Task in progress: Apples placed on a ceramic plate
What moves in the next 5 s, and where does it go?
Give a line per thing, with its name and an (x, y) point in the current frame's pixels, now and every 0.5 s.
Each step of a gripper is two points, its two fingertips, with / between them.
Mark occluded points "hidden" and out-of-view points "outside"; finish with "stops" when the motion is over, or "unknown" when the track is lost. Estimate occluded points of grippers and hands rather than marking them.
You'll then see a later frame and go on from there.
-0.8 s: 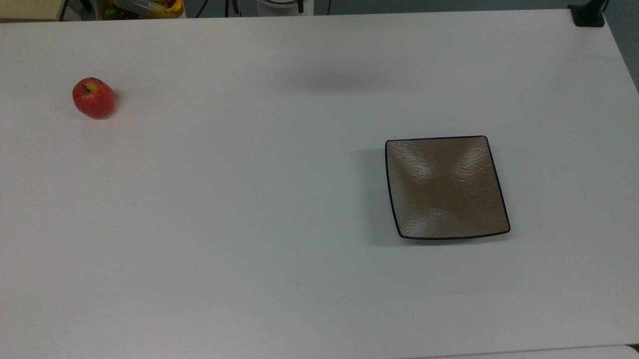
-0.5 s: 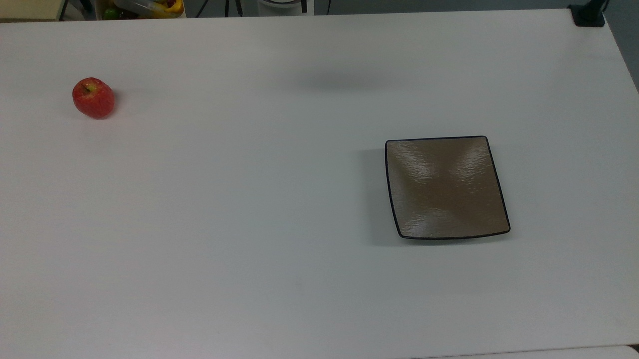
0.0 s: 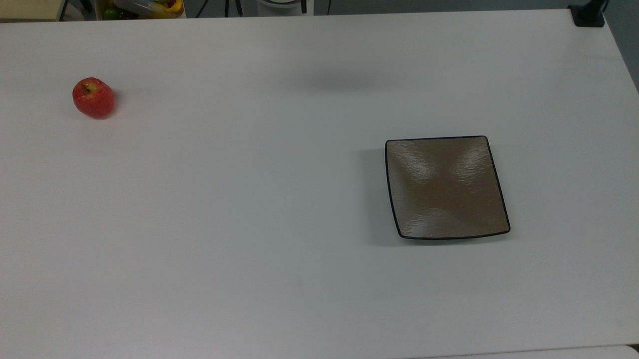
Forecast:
red apple: (94, 98) (94, 98) (94, 98) (94, 98) (94, 98) (94, 98) (94, 98) (95, 98) (89, 81) (86, 43) (156, 35)
gripper: (241, 9)/(298, 8) (219, 10)/outside (165, 4)/outside outside (51, 56)/(100, 57) (67, 88)/(112, 89) (67, 100)/(112, 101) (75, 104)/(114, 104) (75, 99)/(110, 99) (63, 46)/(104, 44) (124, 22)/(169, 14)

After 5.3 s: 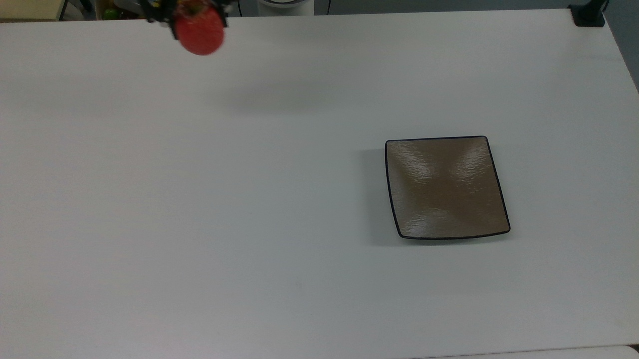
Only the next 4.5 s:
red apple: (199, 30) (331, 77) (412, 133) (445, 174) (446, 188) stops
gripper: (177, 34)/(222, 25) (305, 81)/(347, 71) (402, 146)/(441, 138) (427, 187)/(463, 178) (426, 200)/(462, 191) (424, 201)/(468, 190) (408, 138)/(462, 133) outside outside outside

